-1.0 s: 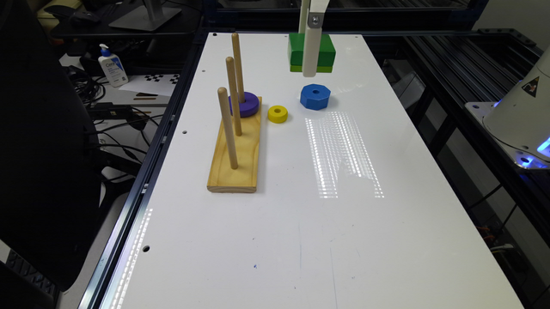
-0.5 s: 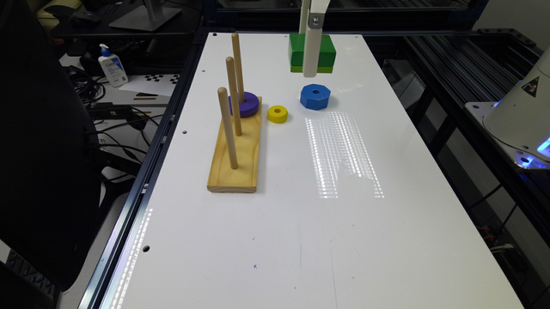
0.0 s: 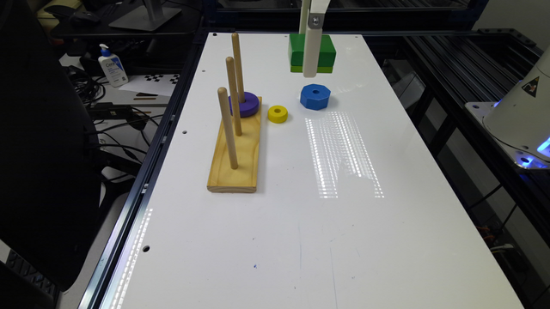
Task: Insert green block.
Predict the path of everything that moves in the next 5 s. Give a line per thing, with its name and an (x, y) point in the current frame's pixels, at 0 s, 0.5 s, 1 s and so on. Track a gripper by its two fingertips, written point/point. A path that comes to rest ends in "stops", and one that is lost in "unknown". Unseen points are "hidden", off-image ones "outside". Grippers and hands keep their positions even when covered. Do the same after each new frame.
green square block: (312, 53) (287, 61) (263, 68) (249, 70) (235, 72) (224, 74) (225, 77) (226, 83) stops
white robot gripper: (309, 75)/(302, 51) (284, 82)/(281, 57) (259, 90)/(260, 64) (245, 93)/(248, 66) (230, 96)/(237, 68) (219, 98)/(228, 71) (220, 102)/(229, 74) (222, 108)/(230, 79) stops

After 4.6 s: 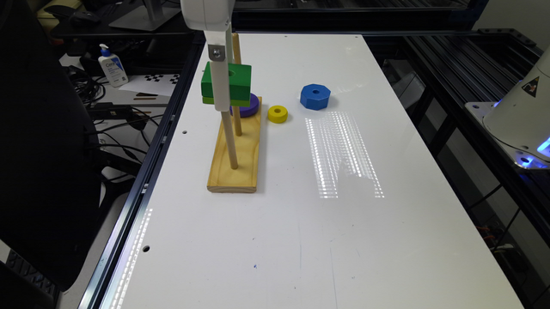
green square block: (227, 84) (226, 82) (226, 80) (226, 76) (226, 77) (225, 79) (224, 81) (224, 83) (223, 90) (223, 95) (223, 99)
white robot gripper: (223, 110)/(230, 81) (222, 107)/(230, 79) (222, 104)/(230, 76) (222, 100)/(230, 73) (222, 101)/(230, 73) (221, 103)/(230, 76) (220, 105)/(229, 77) (220, 107)/(228, 80) (219, 113)/(227, 86) (219, 118)/(227, 91) (219, 122)/(227, 95)

